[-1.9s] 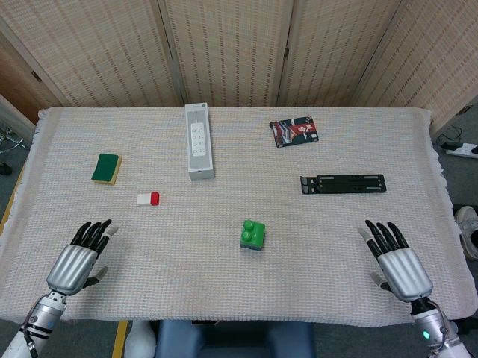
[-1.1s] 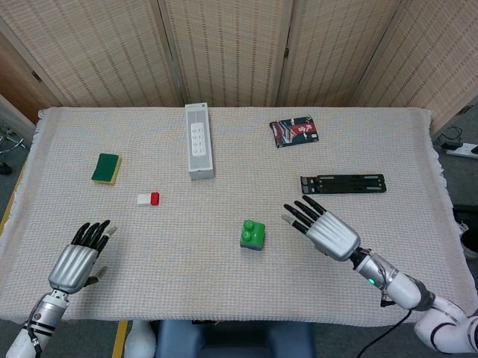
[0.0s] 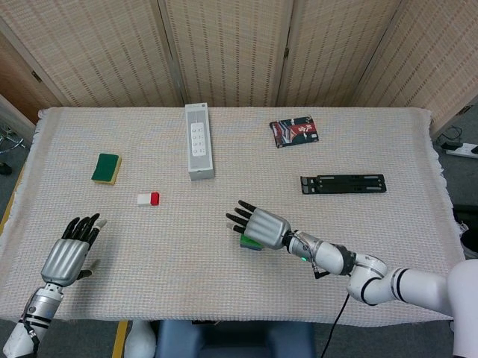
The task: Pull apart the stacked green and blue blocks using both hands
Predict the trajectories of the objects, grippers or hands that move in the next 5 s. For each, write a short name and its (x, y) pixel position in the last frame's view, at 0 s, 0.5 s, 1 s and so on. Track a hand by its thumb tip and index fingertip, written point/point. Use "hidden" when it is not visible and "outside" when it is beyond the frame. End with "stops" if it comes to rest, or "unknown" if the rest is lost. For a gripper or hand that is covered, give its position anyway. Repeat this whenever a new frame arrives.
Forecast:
green block: (253, 233) (253, 233) (253, 233) (252, 233) (250, 233) (245, 236) (238, 241) (231, 247) (224, 251) (219, 252) (217, 252)
blue block: (252, 239) (252, 239) (252, 239) (251, 239) (248, 239) (242, 241) (235, 247) (226, 252) (220, 256) (215, 258) (212, 260)
left robot hand: (99, 260)/(106, 220) (99, 260)/(105, 219) (98, 260)/(105, 219) (97, 260)/(104, 219) (99, 261)/(106, 219) (113, 263)/(119, 220) (147, 261)/(161, 219) (167, 260)/(184, 223) (178, 266)/(198, 232) (188, 271)/(205, 238) (194, 271)/(208, 241)
right robot hand: (255, 242)/(227, 225) (254, 242)/(229, 227) (254, 242)/(234, 229) (253, 242)/(237, 231) (252, 242)/(236, 231) (248, 244)/(232, 232) (242, 249)/(224, 237) (235, 253)/(217, 242) (229, 257)/(211, 245) (225, 258)/(206, 246) (224, 258)/(205, 245)

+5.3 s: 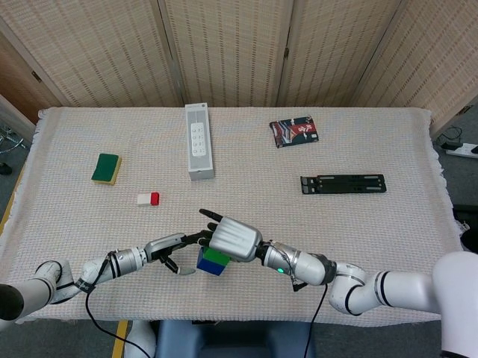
green block: (217, 253) (217, 252) (218, 252) (216, 249) (214, 248) (213, 248) (212, 247) (211, 247) (212, 245) (214, 238) (243, 227)
blue block: (211, 262) (212, 261) (213, 260) (212, 257) (210, 257) (209, 256) (208, 255) (208, 254) (206, 253) (203, 248) (190, 235)
left robot hand: (196, 271)/(210, 242) (194, 271)/(209, 242) (192, 270)/(207, 242) (192, 269)/(205, 241) (194, 266)/(206, 240) (195, 264)/(205, 239) (196, 262)/(205, 238) (196, 259)/(203, 237) (195, 256)/(202, 234) (192, 252)/(200, 229) (180, 242)/(190, 218)
right robot hand: (224, 258)/(206, 245) (224, 258)/(206, 244) (224, 257)/(205, 244) (223, 255)/(203, 243) (220, 254)/(201, 242) (219, 254)/(200, 241) (219, 253)/(200, 240) (219, 252)/(200, 239) (220, 250)/(200, 235) (223, 243)/(204, 228) (253, 233)/(234, 217)

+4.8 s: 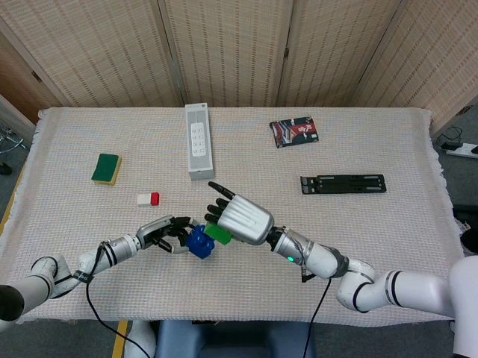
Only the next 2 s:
green block: (218, 231) (282, 221) (308, 226) (300, 222) (278, 209)
blue block: (199, 242) (177, 223) (145, 214) (136, 210) (153, 213)
left robot hand: (189, 248)/(198, 225) (166, 233)/(178, 209) (136, 226)/(149, 201) (125, 223)/(136, 195) (124, 229)/(133, 188)
right robot hand: (228, 236)/(208, 221) (292, 227)/(273, 210) (317, 232)/(299, 215) (315, 231)/(296, 211) (320, 235)/(294, 200)

